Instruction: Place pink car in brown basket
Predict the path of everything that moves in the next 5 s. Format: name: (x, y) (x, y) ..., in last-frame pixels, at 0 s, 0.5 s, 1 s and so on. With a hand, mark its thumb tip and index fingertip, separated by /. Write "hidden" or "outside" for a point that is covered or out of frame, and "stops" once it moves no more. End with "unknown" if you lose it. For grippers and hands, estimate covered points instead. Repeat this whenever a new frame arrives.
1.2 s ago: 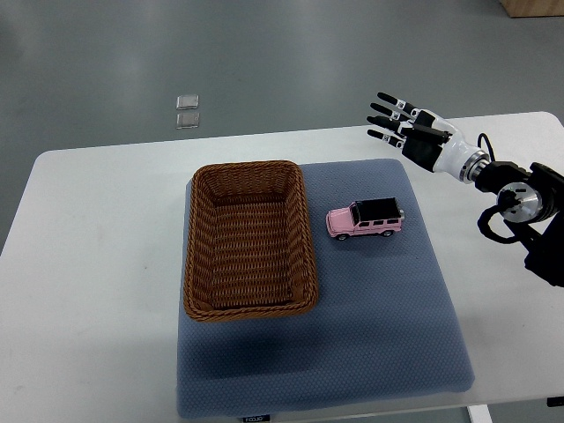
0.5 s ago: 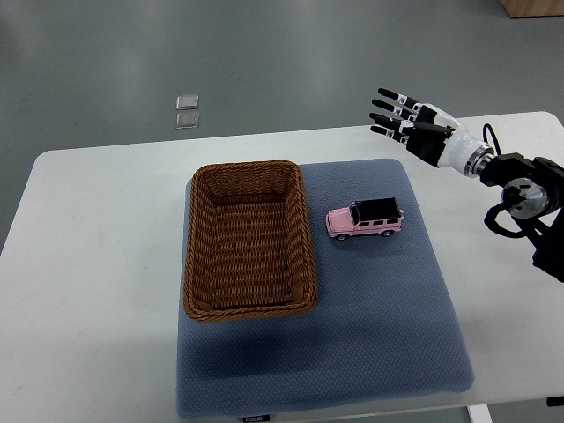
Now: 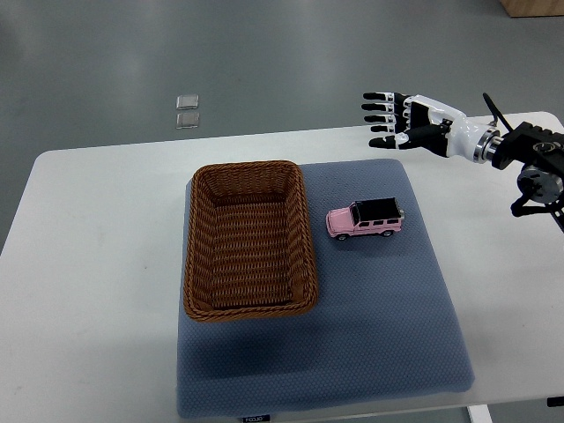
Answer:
pink toy car: (365, 219) (365, 219) (365, 219) (365, 219) (364, 218) (360, 214) (360, 197) (332, 172) (269, 182) (246, 208) (249, 228)
black and white robot hand: (370, 144)/(363, 96) (379, 192)/(354, 140) (384, 231)/(349, 180) (376, 237)/(344, 191) (369, 237)/(340, 200) (363, 227)/(339, 199) (363, 211)/(340, 182) (337, 186)/(313, 157) (279, 195)/(251, 163) (256, 220)/(230, 185) (267, 228)/(234, 182)

